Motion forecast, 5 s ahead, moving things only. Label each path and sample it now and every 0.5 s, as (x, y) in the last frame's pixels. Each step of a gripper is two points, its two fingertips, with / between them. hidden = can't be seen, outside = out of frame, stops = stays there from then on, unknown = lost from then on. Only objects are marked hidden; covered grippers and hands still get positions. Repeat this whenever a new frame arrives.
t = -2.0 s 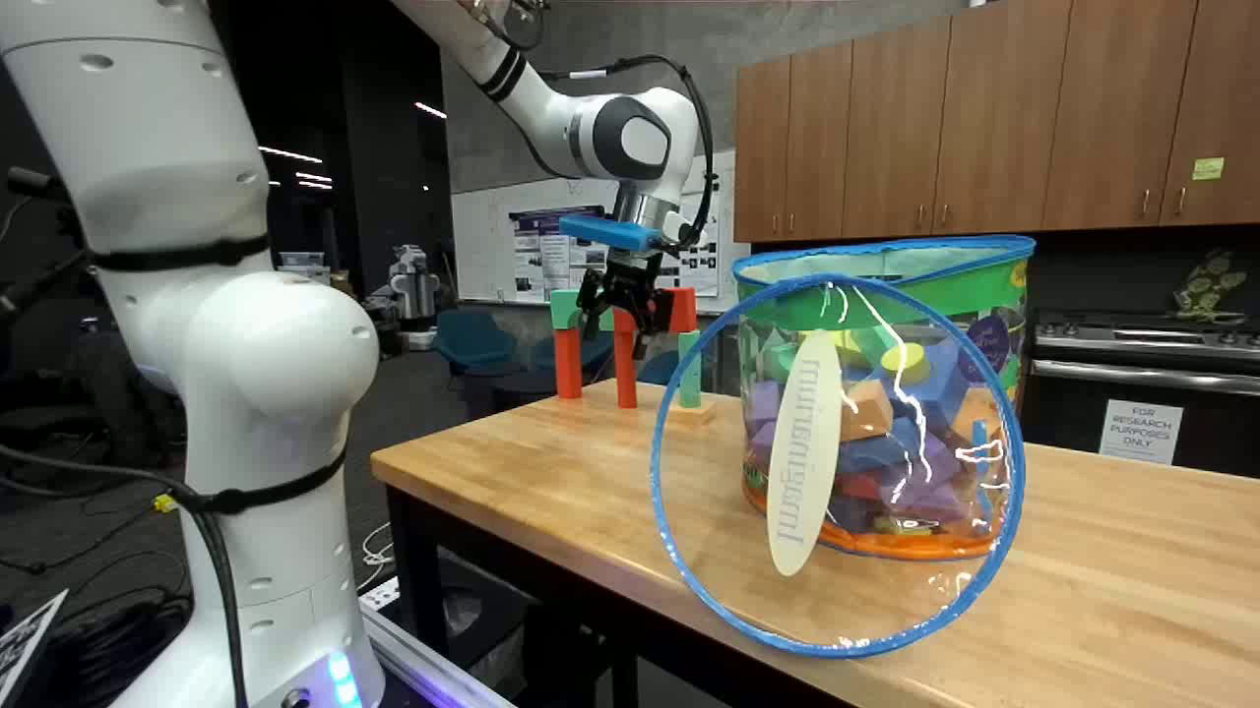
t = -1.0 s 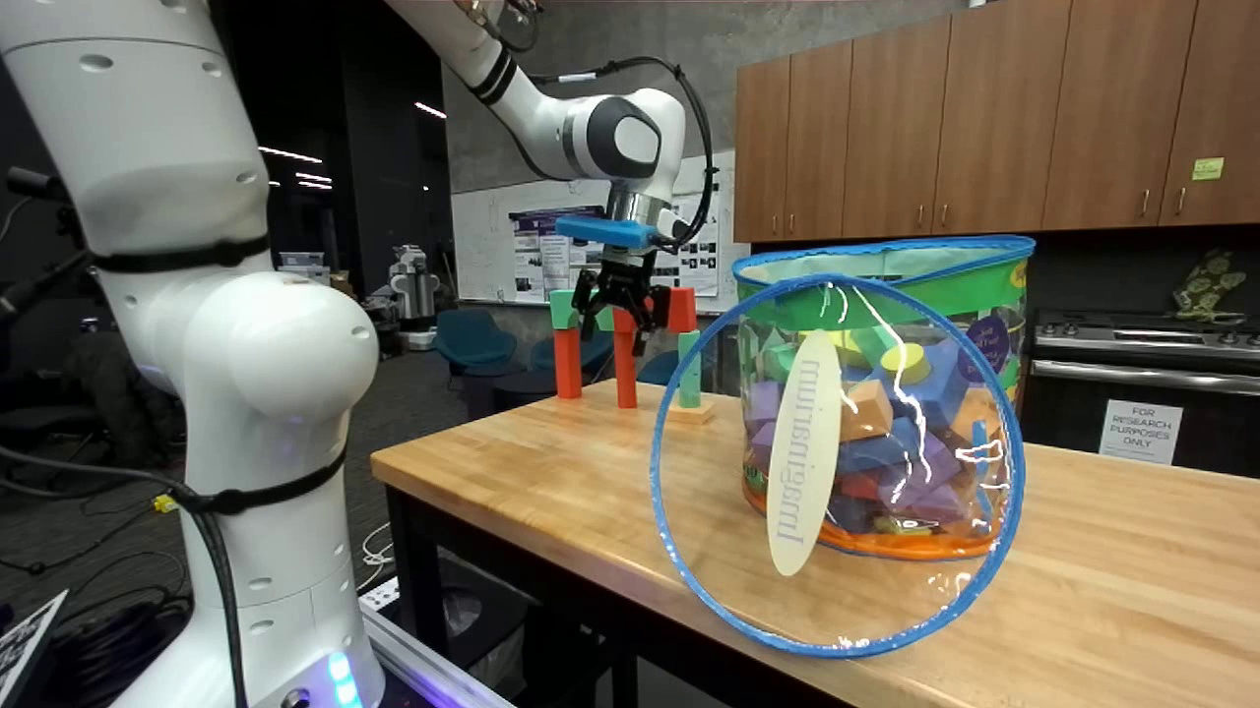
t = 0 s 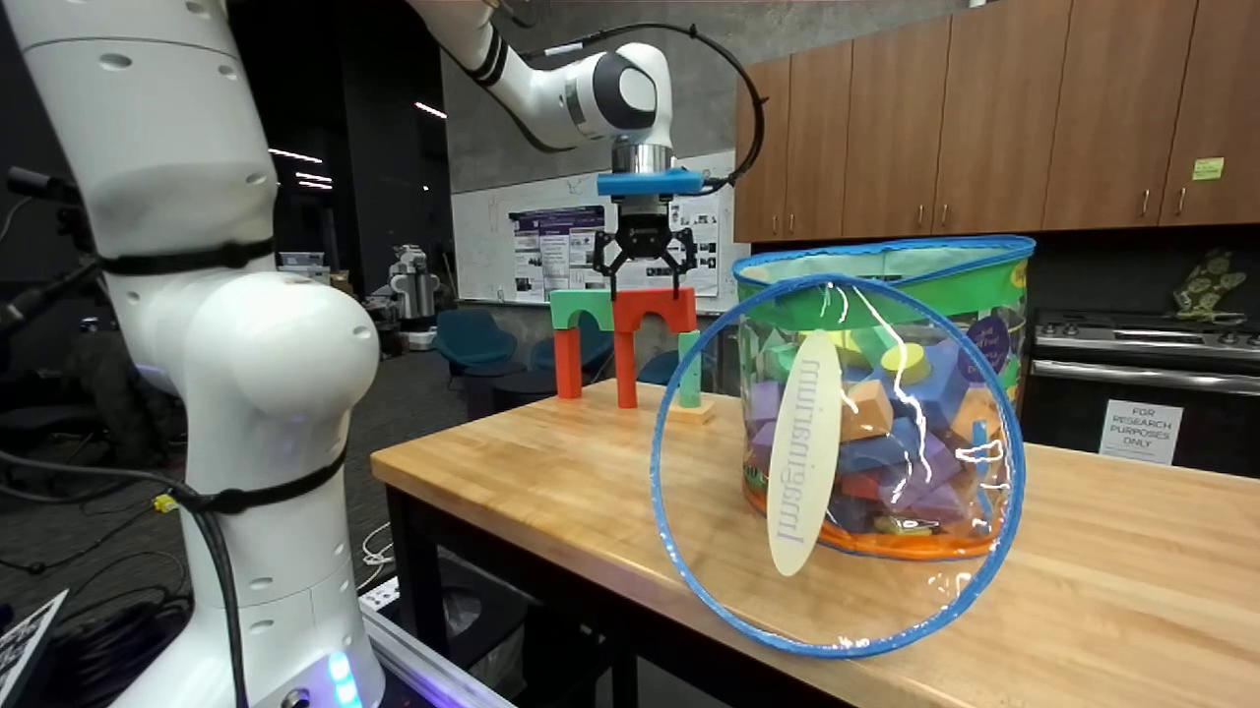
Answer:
red arch block: (654, 309) (654, 309) (654, 309) (654, 309) (654, 309) (654, 309) (658, 306) (677, 289) (715, 257) (754, 217) (775, 194)
green arch block: (585, 309) (585, 309) (585, 309) (585, 309) (585, 309) (585, 309) (583, 309) (541, 366) (530, 403) stops
red cylinder block: (626, 370) (626, 370) (626, 370) (626, 370) (626, 370) (626, 370) (624, 370) (601, 395) (591, 409) stops
gripper: (673, 302)/(617, 304) (665, 279)/(614, 281) (649, 276)/(608, 277) (631, 272)/(603, 279) (637, 282)/(615, 292) (653, 291)/(635, 301) (657, 303)/(649, 307) (672, 289)/(664, 294) (716, 258)/(704, 264) (754, 211)/(734, 220) (777, 182)/(750, 192)

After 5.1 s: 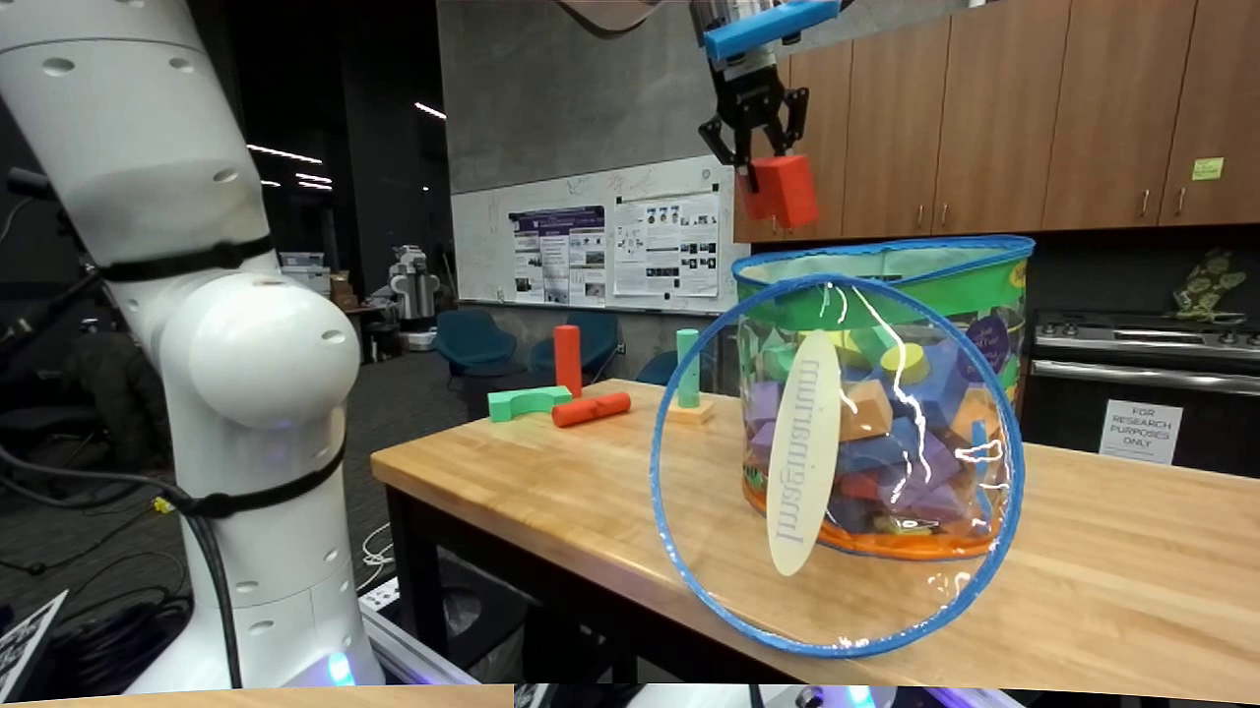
red arch block: (778, 191) (806, 213) (817, 218) (808, 223) (810, 220) (832, 204) (833, 203) (819, 243) (812, 315) (807, 364) (807, 364)
gripper: (784, 184)/(757, 194) (813, 208)/(782, 216) (825, 211)/(792, 219) (818, 214)/(785, 221) (822, 214)/(788, 222) (855, 196)/(819, 210) (855, 200)/(819, 214) (838, 210)/(800, 223) (846, 197)/(772, 220) (824, 202)/(749, 213) (776, 200)/(710, 208)

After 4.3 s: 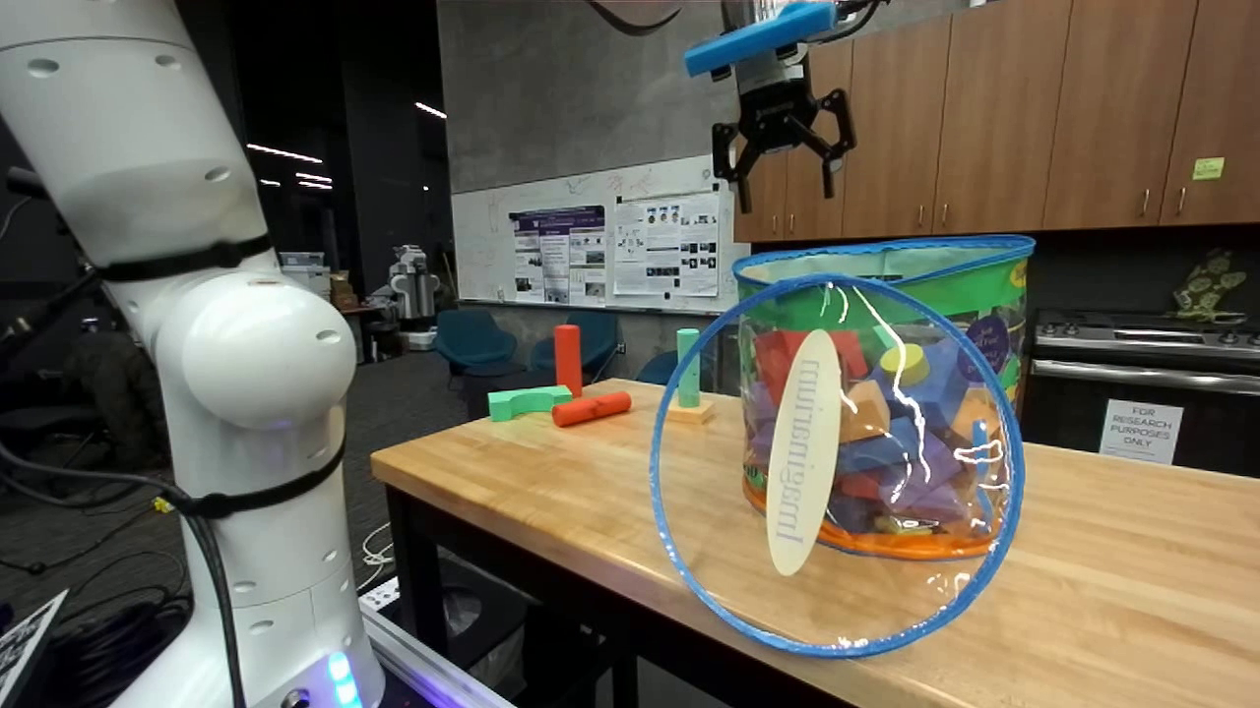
green cylinder with orange base: (689, 382) (689, 382) (689, 382) (689, 382) (689, 382) (689, 382) (689, 382) (686, 378) (678, 345) (661, 331) (640, 327)
gripper: (827, 201)/(751, 216) (799, 200)/(729, 209) (718, 209)/(664, 216) (675, 263)/(632, 262) (689, 329)/(647, 324) (707, 343)/(664, 339) (717, 352)/(674, 347) (697, 358)/(676, 355) (686, 326)/(667, 324) (669, 291)/(651, 287) (654, 302)/(636, 295)

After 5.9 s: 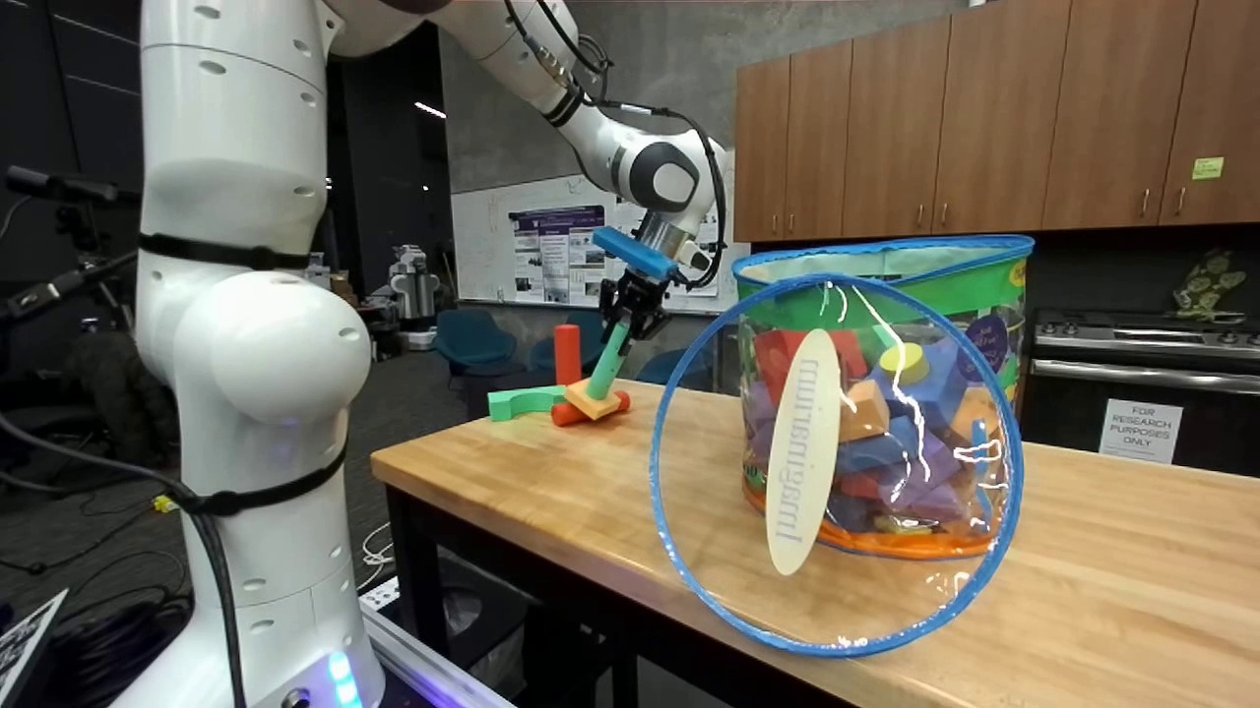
green cylinder with orange base: (602, 378) (605, 382) (612, 389) (615, 392) (622, 395) (630, 398) (636, 401) (643, 404) (648, 407) stops
gripper: (619, 356)/(604, 346) (624, 362)/(609, 351) (632, 374)/(617, 362) (636, 375)/(621, 363) (649, 378)/(635, 367) (659, 381)/(644, 372) (665, 387)/(651, 378) (673, 391)/(659, 384) (681, 395)/(666, 390) (685, 397)/(670, 393) (691, 399)/(677, 397)

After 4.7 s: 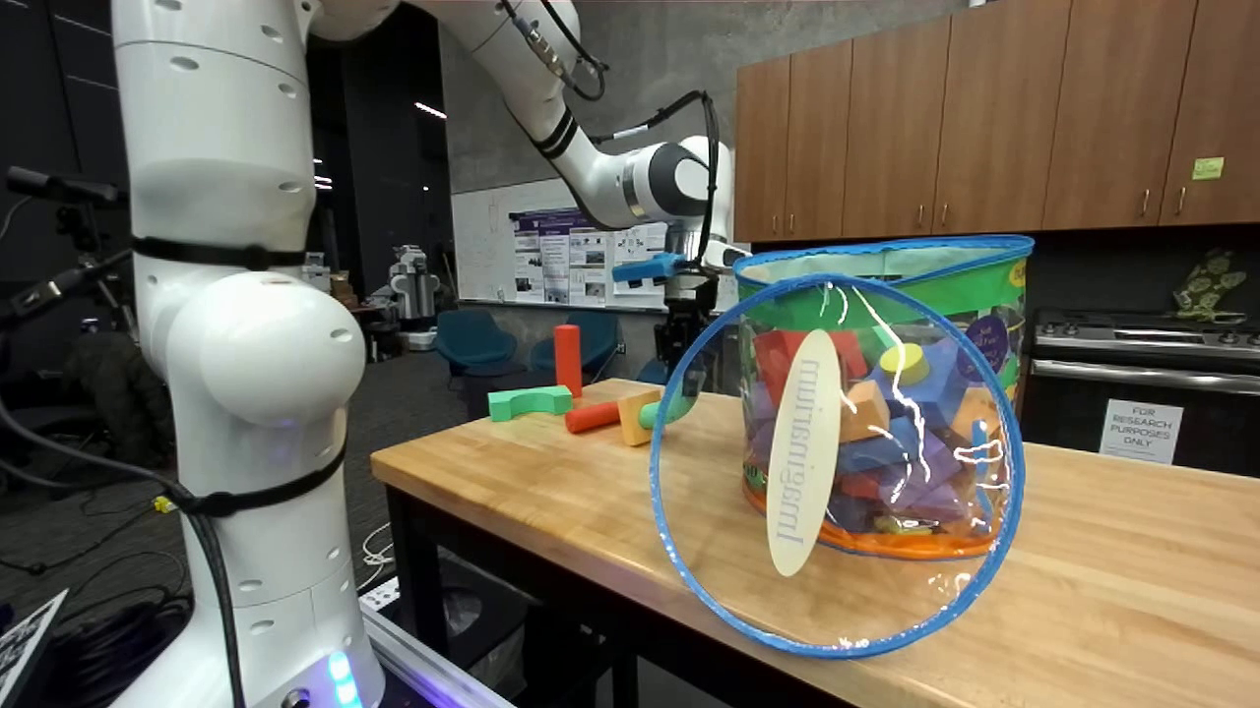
green cylinder with orange base: (654, 411) (657, 413) (649, 389) (651, 319) (678, 236) (740, 166) (803, 177) (838, 210) (863, 333) (866, 350) (866, 350)
gripper: (688, 398)/(673, 395) (692, 398)/(677, 396) (673, 359)/(655, 355) (673, 290)/(652, 288) (697, 198)/(674, 197) (760, 123)/(735, 125) (821, 130)/(796, 134) (858, 163)/(831, 166) (862, 159)/(823, 166) (788, 160)/(747, 165) (701, 236)/(666, 234)

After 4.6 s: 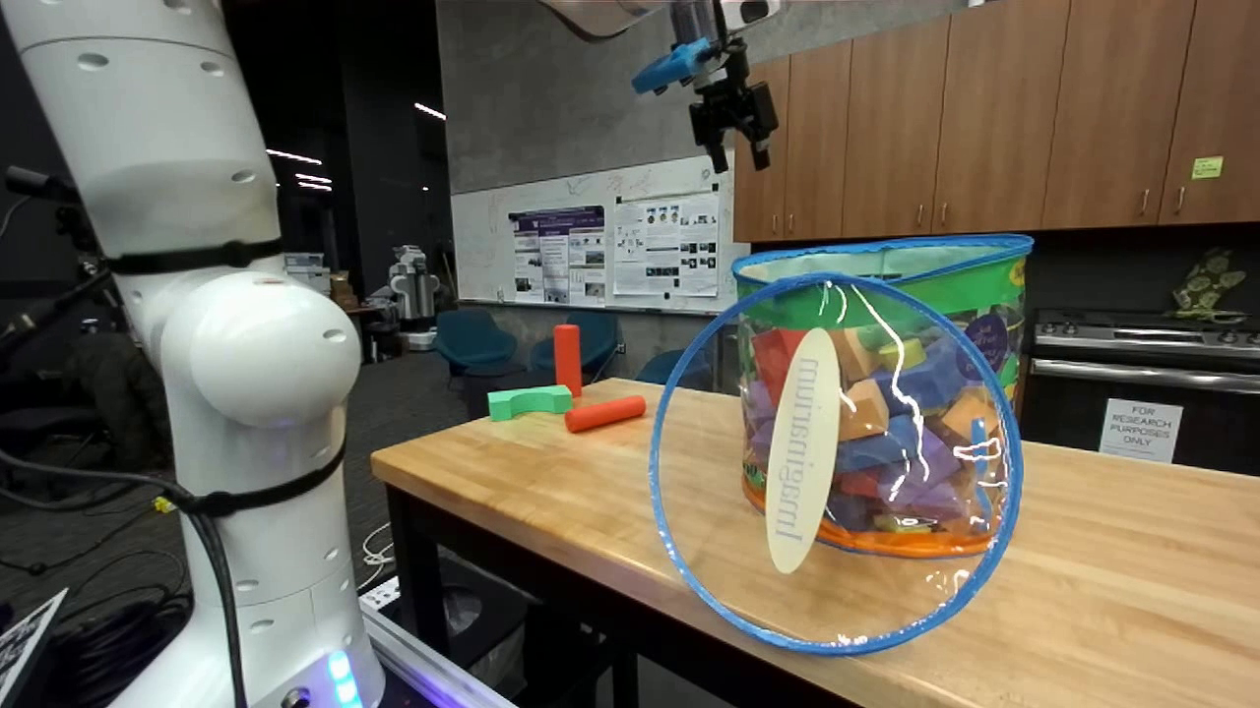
red cylinder block: (604, 415) (604, 415) (604, 415) (604, 415) (604, 415) (605, 416) (606, 409) (609, 386) (616, 342) (629, 293) (663, 247)
gripper: (764, 170)/(726, 174) (694, 252)/(660, 249) (675, 316)/(641, 307) (661, 361)/(626, 350) (645, 400)/(609, 388) (631, 418)/(602, 408) (617, 416)/(601, 411) (624, 390)/(608, 387) (634, 343)/(616, 341) (638, 294)/(619, 294) (672, 248)/(653, 248)

